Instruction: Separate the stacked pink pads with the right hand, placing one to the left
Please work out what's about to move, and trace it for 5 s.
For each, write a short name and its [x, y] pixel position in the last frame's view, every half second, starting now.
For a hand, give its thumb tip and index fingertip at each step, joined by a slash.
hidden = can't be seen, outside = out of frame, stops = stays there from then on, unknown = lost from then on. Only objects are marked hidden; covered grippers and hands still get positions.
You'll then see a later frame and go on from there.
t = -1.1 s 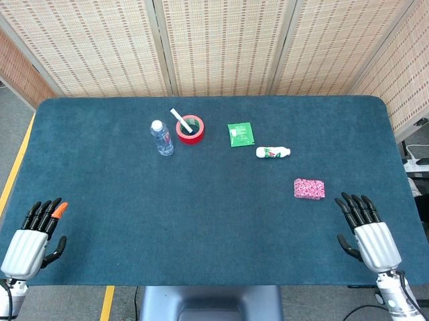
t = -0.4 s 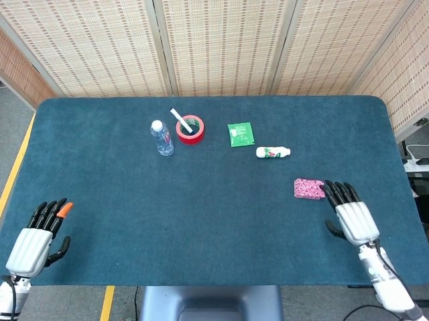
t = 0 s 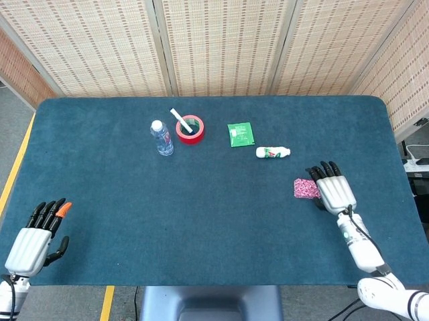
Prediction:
pink patterned pad: [309, 188] [309, 188] [309, 188] [309, 188] [309, 188] [307, 186] [299, 186] [271, 200] [267, 206] stops
right robot hand: [314, 199]/[306, 169] [312, 197]/[305, 171] [312, 199]/[306, 174] [310, 198]/[306, 175] [310, 198]/[306, 175] [309, 197]/[305, 173] [300, 197]/[296, 173] [275, 211]/[266, 188] [269, 214]/[257, 187] [294, 201]/[284, 174] [311, 199]/[303, 171]

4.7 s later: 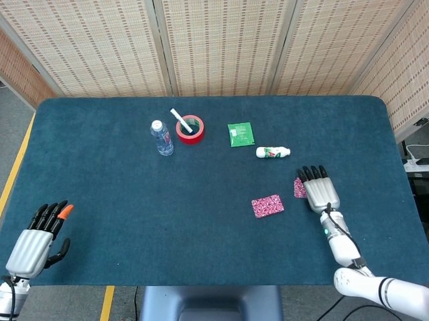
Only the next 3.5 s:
pink patterned pad: [308, 189] [308, 189] [308, 189] [308, 189] [308, 189] [308, 188] [307, 186] [299, 207]
right robot hand: [308, 199]/[298, 170] [313, 200]/[306, 173] [309, 199]/[303, 175] [308, 199]/[303, 177] [308, 199]/[302, 177] [307, 198]/[303, 175] [306, 197]/[301, 174] [302, 220]/[292, 195]

